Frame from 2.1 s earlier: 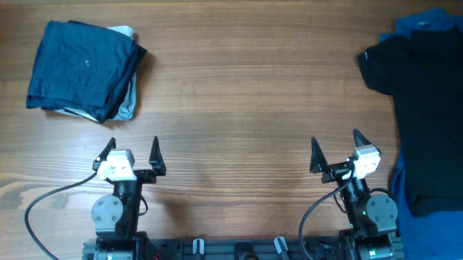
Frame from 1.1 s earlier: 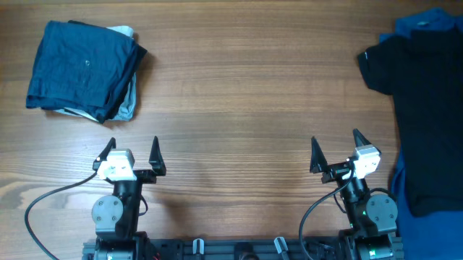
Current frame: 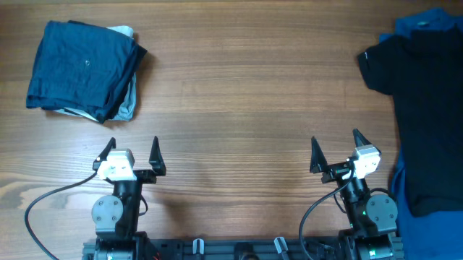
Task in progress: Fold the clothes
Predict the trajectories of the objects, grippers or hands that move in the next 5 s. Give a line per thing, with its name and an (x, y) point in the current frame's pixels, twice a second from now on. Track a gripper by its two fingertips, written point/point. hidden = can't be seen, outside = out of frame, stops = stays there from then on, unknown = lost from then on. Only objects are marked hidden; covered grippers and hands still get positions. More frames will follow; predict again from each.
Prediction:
black polo shirt with white logo: (428, 114) (428, 114) (428, 114) (428, 114) (428, 114) (428, 114) (393, 110) (342, 113) (291, 120) stops
robot's right gripper: (314, 138)/(353, 130) (317, 136)/(355, 129) (356, 90)/(406, 89) (393, 15)/(436, 26) (361, 49)/(377, 58) (363, 58)/(363, 58) (340, 27)/(340, 27) (169, 127)/(169, 127) (241, 45)/(255, 42) (281, 56)/(293, 57) (284, 57)/(288, 58)

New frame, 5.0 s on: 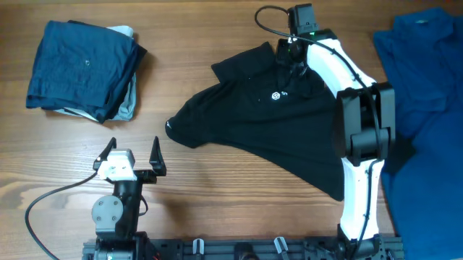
black polo shirt with white logo: (291, 120) (295, 112) (301, 103) (301, 103) (301, 103) (276, 103) (252, 102) (245, 101) (245, 101) (250, 99) (260, 94)
robot's left gripper: (116, 138)/(155, 137) (116, 138)/(155, 137) (116, 138)/(155, 137) (124, 136)/(162, 137) (185, 31)/(218, 37) (222, 79)/(222, 79) (158, 88)/(158, 88) (175, 49)/(175, 48) (184, 71)/(184, 71) (195, 77)/(195, 77) (195, 60)/(197, 60)
robot's right gripper: (283, 57)/(289, 57) (320, 25)/(321, 25) outside (361, 17)/(397, 24) (367, 44)/(398, 52) (368, 49)/(396, 56) (366, 52)/(393, 60) (330, 106)/(332, 107) (323, 109)/(323, 109) (323, 78)/(323, 78) (341, 34)/(355, 35)

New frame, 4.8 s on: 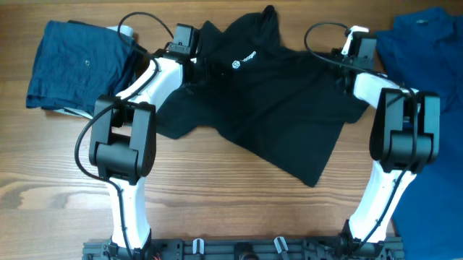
black polo shirt with white logo: (260, 94) (260, 94) (260, 94) (267, 102) (269, 103) (266, 106) stops
robot's left gripper: (195, 76)/(195, 76) (187, 55)/(187, 55) (182, 69)/(182, 69) (182, 72)/(182, 72) (191, 70)/(191, 70) (176, 87)/(176, 87) (147, 45)/(170, 38) (139, 53)/(177, 40) stops
robot's right gripper: (339, 53)/(340, 54) (341, 77)/(341, 77) (301, 161)/(301, 161) (321, 190)/(321, 190) (336, 112)/(342, 115) (344, 94)/(345, 94) (289, 24)/(300, 20) (241, 28)/(258, 17) (242, 33)/(255, 23) (254, 43)/(258, 40) (280, 28)/(286, 26)

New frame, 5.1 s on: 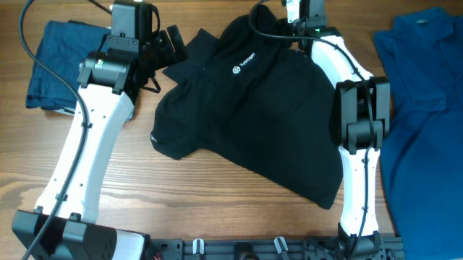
robot's right gripper: (277, 25)/(294, 20) (249, 34)/(257, 27) (265, 29)/(270, 25) (282, 31)/(290, 28) (275, 42)/(283, 38) (285, 36)/(288, 35) (264, 29)/(272, 24) (260, 35)/(266, 30) (265, 32)/(267, 30) (282, 19)/(287, 15) (360, 18)/(381, 21)

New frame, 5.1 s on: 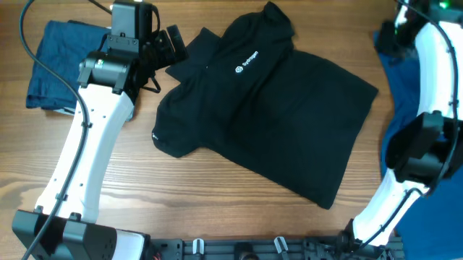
black polo shirt with white logo: (268, 105) (269, 105) (269, 105) (270, 105) (255, 103) (236, 97) stops
robot's left gripper: (139, 53)/(177, 40) (139, 53)/(177, 40) (158, 33)/(169, 29) (217, 64)/(217, 64) (174, 66)/(174, 66) (138, 64)/(172, 55) (126, 124)/(164, 111) (127, 131)/(162, 116) stops
robot's right gripper: (382, 48)/(387, 50) (362, 95)/(362, 95) (391, 40)/(424, 55) (394, 39)/(431, 56) (394, 39)/(431, 56) (395, 31)/(431, 49) (312, 126)/(331, 135) (278, 182)/(303, 194) (282, 182)/(305, 194) (304, 173)/(327, 186) (309, 172)/(323, 182)

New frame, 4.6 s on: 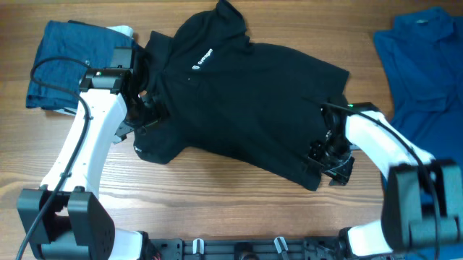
black polo shirt with white logo: (238, 97) (238, 97) (238, 97) (237, 97) (238, 97) (240, 96) (242, 96) (243, 97) (245, 98) (245, 88) (245, 83)
robot's left gripper: (127, 134)/(162, 119) (128, 132)/(163, 117) (128, 132)/(163, 117) (130, 156)/(157, 137) (148, 154)/(148, 154) (148, 152)/(148, 152) (138, 152)/(152, 146) (148, 158)/(148, 158) (149, 138)/(149, 138) (153, 83)/(154, 83) (163, 76)/(163, 76)
robot's right gripper: (306, 171)/(330, 184) (308, 177)/(322, 187) (310, 180)/(314, 183) (312, 184)/(313, 184) (313, 185)/(313, 185) (326, 174)/(326, 174) (327, 170)/(327, 170) (327, 170)/(327, 170) (330, 170)/(330, 170) (335, 146)/(335, 146) (340, 127)/(343, 129)

